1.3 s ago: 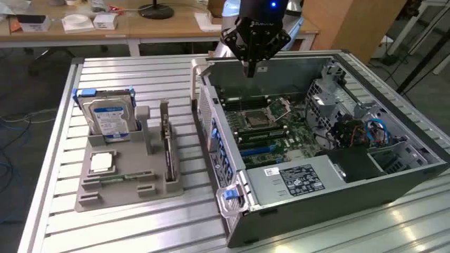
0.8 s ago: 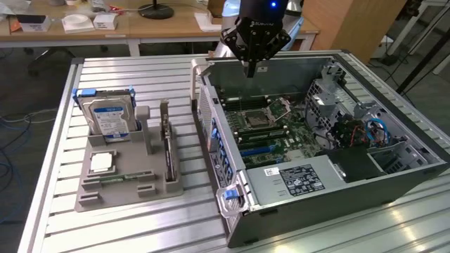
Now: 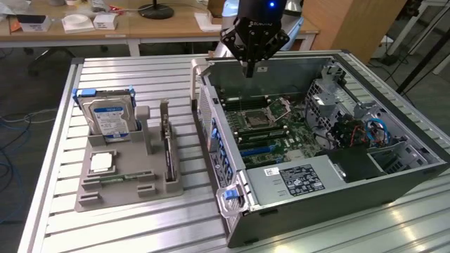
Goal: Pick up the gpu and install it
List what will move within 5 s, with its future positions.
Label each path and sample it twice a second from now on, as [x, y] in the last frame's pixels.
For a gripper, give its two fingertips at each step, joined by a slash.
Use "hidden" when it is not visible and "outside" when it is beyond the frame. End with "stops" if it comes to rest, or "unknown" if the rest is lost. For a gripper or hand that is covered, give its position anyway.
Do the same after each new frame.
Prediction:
gripper: [247, 75]/[247, 75] [245, 76]/[244, 76] [241, 76]/[241, 76] [236, 77]/[236, 77] [231, 77]/[231, 77] [226, 78]/[225, 78] [219, 78]/[219, 78] [214, 79]/[214, 79] [211, 79]/[210, 79] [207, 80]/[207, 80] [203, 80]/[202, 80]

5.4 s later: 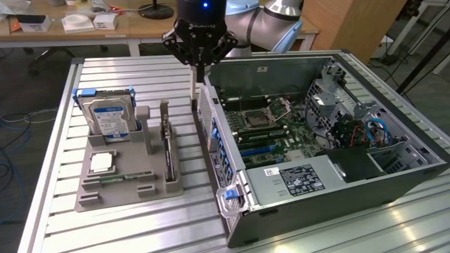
gripper: [199, 80]/[199, 81] [195, 81]/[195, 81] [190, 82]/[190, 82] [185, 82]/[185, 82] [179, 83]/[179, 83] [174, 83]/[174, 83] [169, 84]/[169, 84] [164, 85]/[164, 85] [159, 85]/[158, 85] [155, 85]/[155, 85] [155, 85]/[155, 85]

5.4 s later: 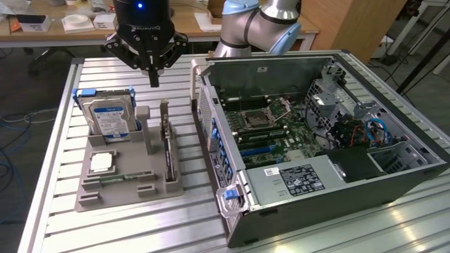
gripper: [155, 85]/[155, 85] [155, 85]/[155, 86] [158, 85]/[152, 86] [163, 85]/[147, 86] [164, 85]/[146, 86] [164, 85]/[146, 86] [164, 89]/[146, 89] [165, 93]/[148, 94] [166, 98]/[149, 99] [167, 105]/[150, 106] [168, 113]/[151, 115]

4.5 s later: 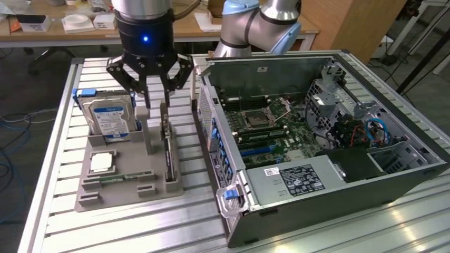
gripper: [167, 105]/[150, 106] [168, 113]/[151, 115] [169, 122]/[152, 123] [170, 127]/[153, 128] [170, 127]/[153, 128] [170, 127]/[153, 128] [170, 128]/[153, 129] [170, 130]/[153, 132] [171, 133]/[154, 135] [171, 136]/[155, 138] [172, 138]/[156, 140]

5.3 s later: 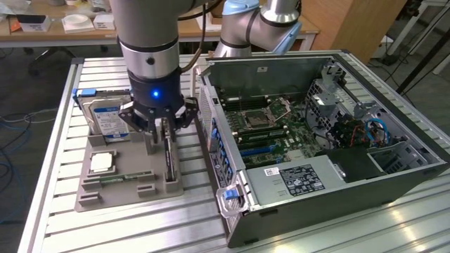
gripper: [173, 140]/[157, 141] [176, 142]/[160, 144] [176, 145]/[161, 146] [177, 147]/[161, 149] [177, 150]/[162, 151] [177, 152]/[162, 153] stops

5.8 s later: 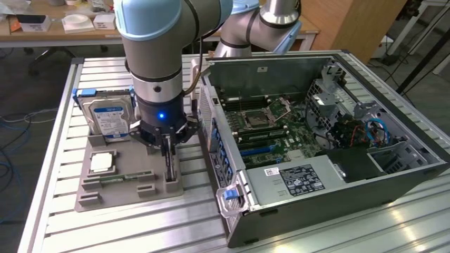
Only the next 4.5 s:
graphics card: [168, 148] [169, 148] [170, 148] [171, 148] [172, 148] [172, 148] [172, 148] [172, 147] [172, 144] [171, 139]
gripper: [173, 153]/[165, 154] [173, 153]/[165, 154] [173, 153]/[165, 154] [177, 152]/[169, 153] [177, 152]/[169, 153] [177, 152]/[169, 153] [177, 152]/[170, 153] [177, 151]/[169, 152] [177, 148]/[169, 149] [176, 143]/[168, 144]

